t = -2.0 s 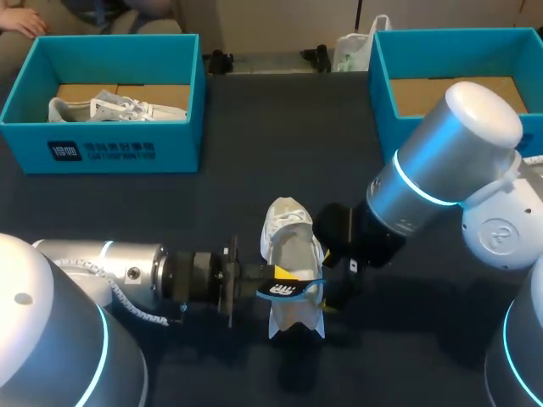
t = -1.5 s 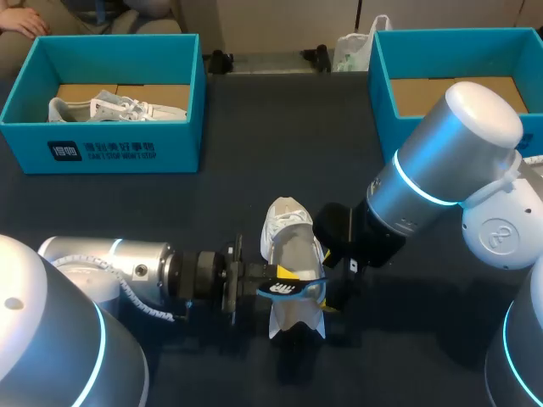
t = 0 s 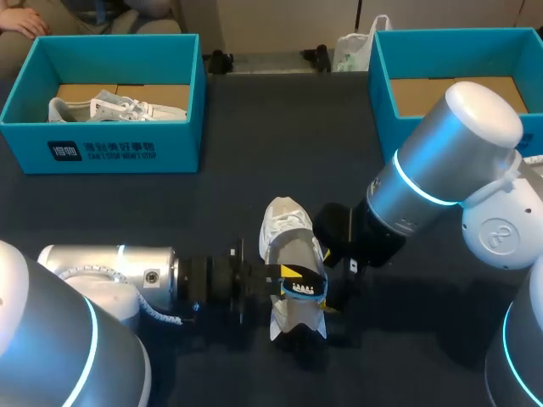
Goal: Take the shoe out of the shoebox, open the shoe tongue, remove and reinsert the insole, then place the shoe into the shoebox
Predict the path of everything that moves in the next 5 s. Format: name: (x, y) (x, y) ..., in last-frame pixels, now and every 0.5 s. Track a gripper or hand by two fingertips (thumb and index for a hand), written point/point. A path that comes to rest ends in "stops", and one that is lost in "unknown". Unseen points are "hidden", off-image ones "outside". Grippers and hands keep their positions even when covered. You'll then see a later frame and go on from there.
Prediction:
black and blue insole: (302, 283) (299, 285) (297, 279) (294, 272) (294, 270) (294, 268) (293, 262) (294, 264) (293, 263) stops
robot's left gripper: (301, 279)/(301, 282) (307, 272)/(306, 288) (309, 283)/(309, 286) (304, 277)/(304, 280) (310, 269)/(309, 287) (305, 282)/(305, 285) (302, 274)/(302, 277) (308, 266)/(307, 284) (305, 280)/(305, 283) (304, 272)/(304, 275) (309, 262)/(306, 285)

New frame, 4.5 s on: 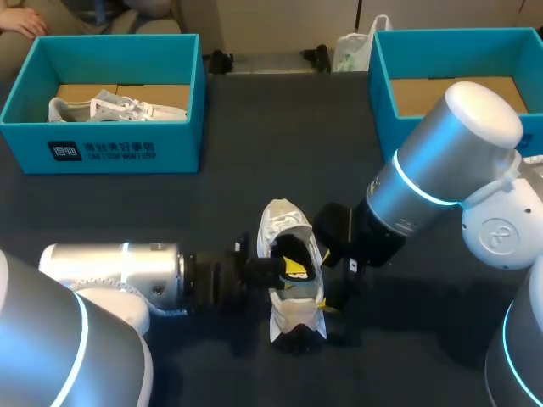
robot's left gripper: (304, 272)/(304, 275) (309, 262)/(306, 285) (301, 279)/(301, 282) (304, 276)/(304, 278) (304, 268)/(299, 294) (299, 282)/(299, 284) (304, 273)/(300, 289) (296, 265)/(289, 288) (281, 262)/(270, 284) (261, 249)/(246, 268) (251, 246)/(231, 259)
robot's right gripper: (324, 309)/(327, 270) (324, 309)/(327, 270) (324, 309)/(327, 270) (324, 309)/(327, 270) (324, 309)/(327, 270) (324, 309)/(327, 270) (324, 309)/(327, 270) (329, 305)/(331, 267) (370, 301)/(367, 262) (381, 299)/(378, 260) (415, 293)/(411, 256)

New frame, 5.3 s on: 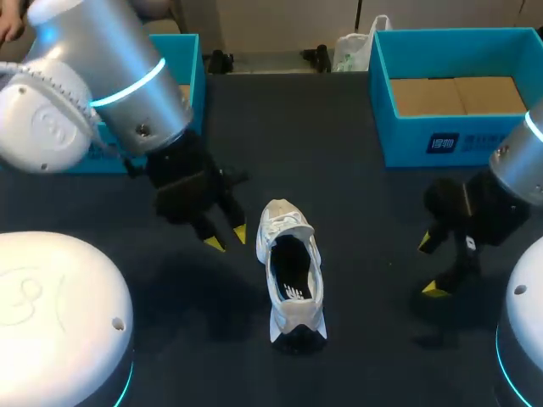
human hand: (22, 25)/(8, 40) (19, 15)/(6, 27) outside outside (22, 25)/(10, 38) stops
robot's left gripper: (243, 241)/(225, 248) (232, 237)/(232, 237) (265, 240)/(264, 240) (269, 263)/(268, 263) (276, 282)/(275, 282) (282, 286)/(281, 286) (284, 294)/(284, 294) (279, 286)/(279, 286) (288, 292)/(288, 292) (288, 281)/(288, 281) (282, 281)/(281, 281)

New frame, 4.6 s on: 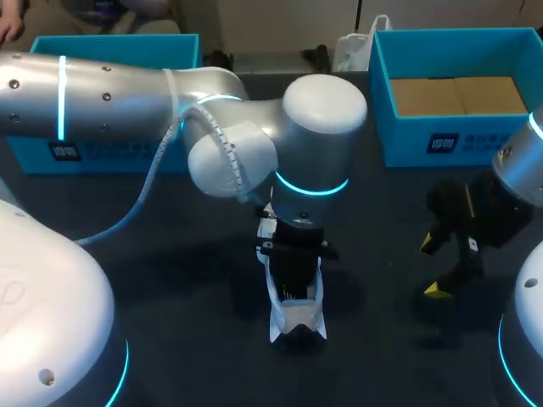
robot's left gripper: (287, 282)/(286, 282) (280, 281)/(279, 281) (278, 286)/(277, 286) (286, 283)/(286, 283) (293, 289)/(293, 289) (300, 309)/(299, 309) (297, 299)/(297, 299) (298, 286)/(297, 286) (292, 279)/(290, 279) (308, 270)/(272, 274) (317, 270)/(270, 274)

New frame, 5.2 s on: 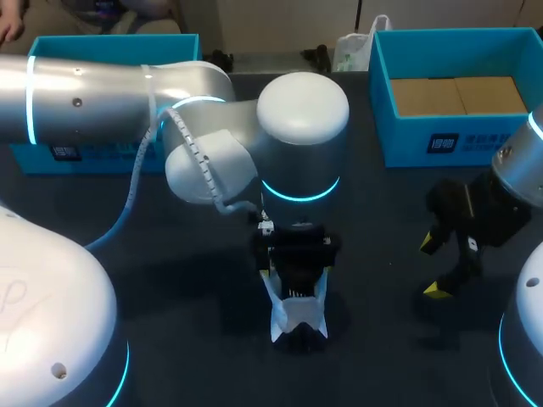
robot's left gripper: (318, 269)/(270, 273) (317, 274)/(269, 278) (315, 277)/(267, 280) (314, 261)/(266, 266) (313, 236)/(267, 245) (301, 202)/(259, 210) (281, 205)/(266, 207) (294, 249)/(276, 250) (302, 253)/(284, 255) (305, 257)/(288, 260) (308, 239)/(264, 261)

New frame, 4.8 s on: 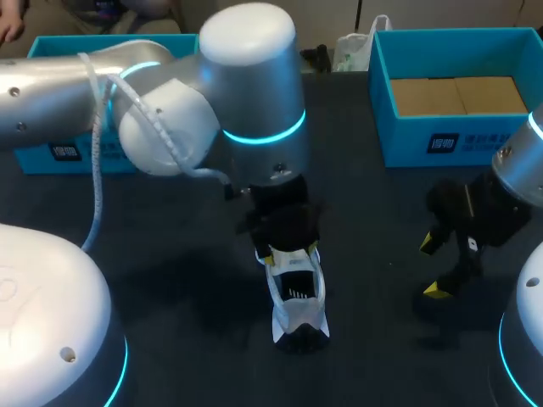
white sneaker: (293, 274) (293, 274) (293, 274) (293, 274) (293, 274) (293, 274) (293, 274) (293, 274) (298, 263) (295, 235) (282, 182)
black and blue insole: (293, 268) (293, 268) (293, 268) (293, 268) (293, 268) (293, 268) (293, 268) (293, 268) (298, 260) (295, 233) (282, 181)
robot's left gripper: (305, 251)/(274, 262) (306, 238)/(258, 262) (296, 246)/(264, 282) (296, 255)/(289, 297) (292, 278)/(304, 325) (299, 287)/(311, 332) (304, 299)/(316, 343) (303, 308)/(314, 349) (307, 326)/(310, 336) (307, 309)/(309, 317) (278, 232)/(279, 240)

